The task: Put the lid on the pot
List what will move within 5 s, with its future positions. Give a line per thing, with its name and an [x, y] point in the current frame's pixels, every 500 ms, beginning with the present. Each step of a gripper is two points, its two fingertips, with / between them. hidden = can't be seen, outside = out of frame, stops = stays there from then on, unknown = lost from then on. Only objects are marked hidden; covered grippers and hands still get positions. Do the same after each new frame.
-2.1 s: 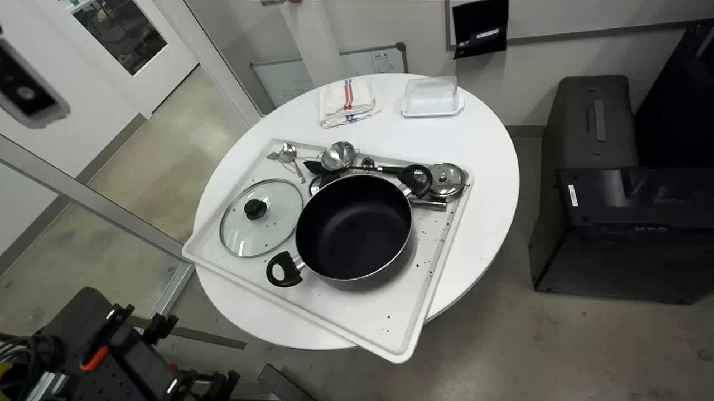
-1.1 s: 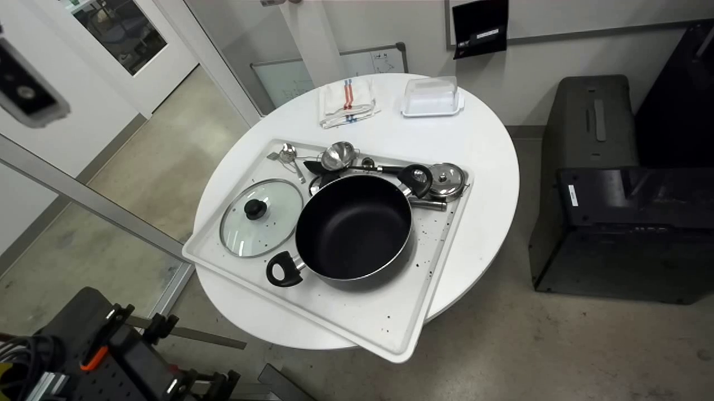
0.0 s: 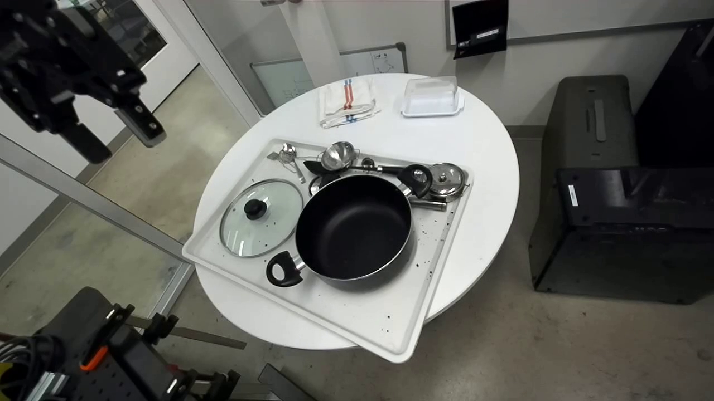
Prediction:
glass lid with black knob: [261, 217] [261, 217] [261, 217] [261, 217] [261, 217] [261, 217] [261, 217] [261, 217] [263, 216] [259, 213] [248, 202]
gripper: [158, 141]/[109, 159] [199, 174]/[145, 197] [216, 193]/[169, 217] [228, 192]/[190, 217] [245, 193]/[212, 218] [252, 195]/[223, 219] [263, 194]/[237, 217] [267, 196]/[243, 218] [264, 202]/[251, 214] [260, 200]/[247, 212] [249, 188]/[235, 201]

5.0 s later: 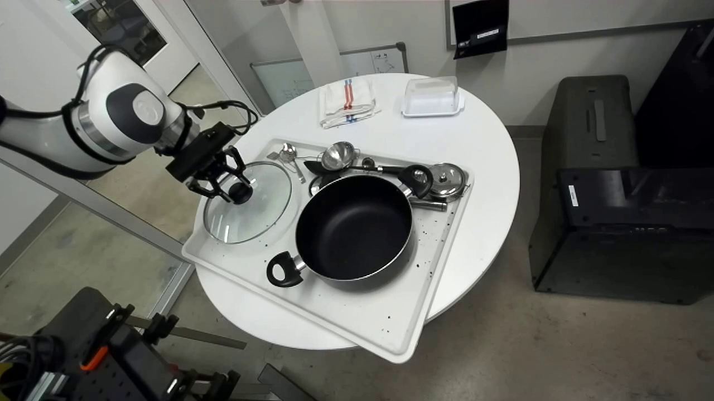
glass lid with black knob: [248, 202] [252, 188] [267, 177] [290, 174] [312, 183] [331, 196] [340, 208] [349, 213] [353, 219] stops
gripper: [249, 188]/[235, 201] [251, 173]/[236, 187] [265, 158]/[247, 170] [292, 158]/[271, 167] [316, 166]/[294, 173] [335, 181]/[311, 187] [345, 194]/[321, 199] [353, 200]/[330, 205] [358, 204]/[335, 208] [358, 211]/[334, 214] [358, 212]/[336, 216]

